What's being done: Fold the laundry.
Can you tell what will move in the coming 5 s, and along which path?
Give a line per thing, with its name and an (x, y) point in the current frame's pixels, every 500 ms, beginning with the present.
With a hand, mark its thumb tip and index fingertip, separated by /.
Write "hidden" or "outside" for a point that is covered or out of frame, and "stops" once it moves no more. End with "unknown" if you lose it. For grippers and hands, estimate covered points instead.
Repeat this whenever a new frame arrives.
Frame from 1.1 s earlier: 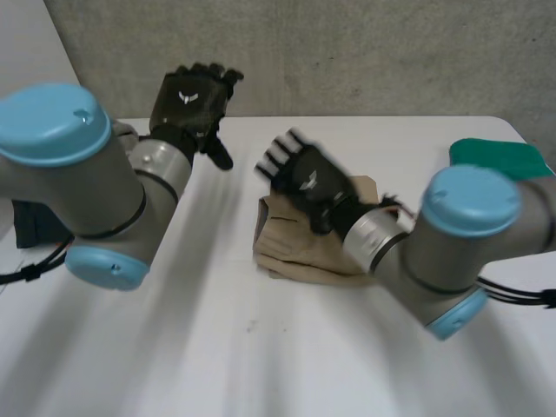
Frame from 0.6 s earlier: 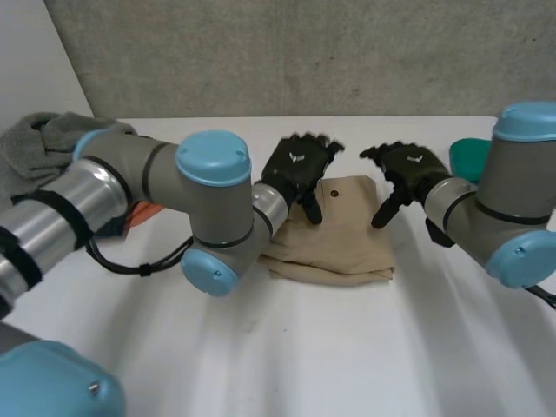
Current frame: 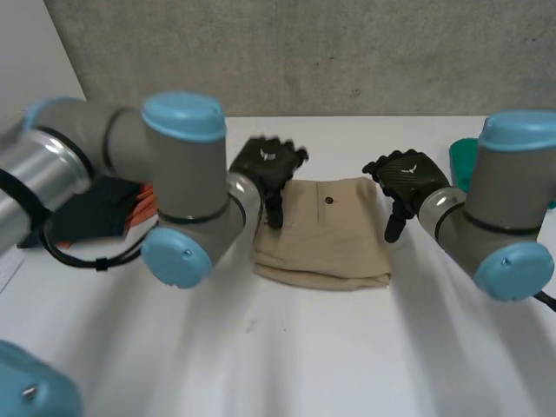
folded tan shorts: (322, 234) (319, 234) (320, 201) (386, 174) (490, 159) (517, 165) (520, 169) stops
gray towel: (61, 153) (61, 153) (61, 153) (61, 153) (61, 153) (61, 153) (67, 150) (78, 146) (211, 140) (339, 275) (339, 275)
left black-gloved robot hand: (275, 226)/(306, 156) (340, 229)/(407, 137) (338, 218)/(402, 127) (334, 192)/(394, 99) (332, 169)/(383, 67) (347, 165)/(401, 54) (265, 163)/(303, 74) (115, 160)/(121, 112) (189, 110)/(195, 57) (285, 232)/(304, 156) (266, 341)/(288, 262)
right black-gloved robot hand: (390, 240)/(365, 170) (343, 299)/(316, 223) (348, 224)/(339, 165) (416, 184)/(412, 141) (522, 174)/(525, 134) outside outside (429, 242)/(392, 165) (442, 232)/(408, 149) (456, 248)/(427, 164) (400, 329)/(381, 252)

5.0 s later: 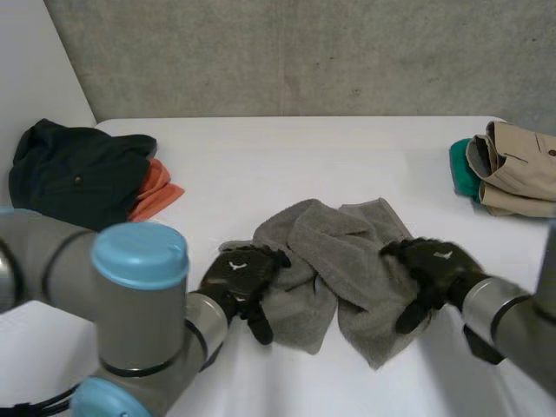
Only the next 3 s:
gray towel: (339, 275) (317, 158) (303, 228) (300, 239) (298, 237) (288, 236) (274, 227)
left black-gloved robot hand: (266, 341)/(288, 262) (222, 113)/(229, 80) (208, 203)/(219, 159) (221, 245)/(237, 205) (232, 259)/(252, 224) (202, 207)/(220, 165) (149, 174)/(167, 132)
right black-gloved robot hand: (400, 329)/(381, 252) (426, 130)/(421, 76) (403, 193)/(387, 147) (400, 215)/(382, 172) (402, 222)/(385, 180) (409, 204)/(395, 158) (460, 185)/(437, 130)

